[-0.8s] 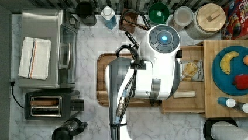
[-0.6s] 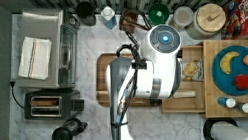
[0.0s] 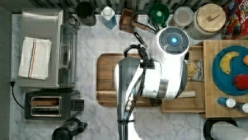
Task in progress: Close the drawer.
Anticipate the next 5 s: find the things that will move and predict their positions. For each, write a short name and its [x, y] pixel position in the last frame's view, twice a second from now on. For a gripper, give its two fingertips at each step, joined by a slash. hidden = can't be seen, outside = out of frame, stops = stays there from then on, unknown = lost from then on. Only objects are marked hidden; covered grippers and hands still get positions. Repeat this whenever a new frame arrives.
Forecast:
wooden drawer with black handle: [182, 79] [182, 79] [182, 79] [182, 79] [182, 79] [182, 79] [182, 79] [182, 79] [183, 79] [187, 79] [194, 79]
bag of chips: [187, 71] [187, 71] [187, 71] [187, 71] [187, 71] [187, 71] [187, 71] [187, 71] [187, 71] [191, 71] [198, 71]
cream-colored wrapped bar: [184, 94] [184, 94] [184, 94] [184, 94] [184, 94] [184, 94] [184, 94] [185, 94] [185, 94] [189, 94] [196, 94]
gripper: [152, 65]/[148, 61] [153, 64]/[140, 53] [144, 66]/[126, 60] [128, 65]/[118, 63] [129, 67]/[126, 67] [131, 70]/[128, 70] [132, 81]/[129, 81] [134, 75]/[130, 75] [142, 75]/[139, 76] [154, 78]/[151, 78] [160, 77]/[157, 78]

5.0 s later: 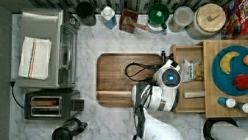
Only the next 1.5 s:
wooden drawer with black handle: [194, 79] [203, 79] [212, 79] [221, 79]
gripper: [160, 77]/[157, 78] [168, 78]/[166, 78] [183, 74]/[180, 75] [189, 73]/[186, 74]

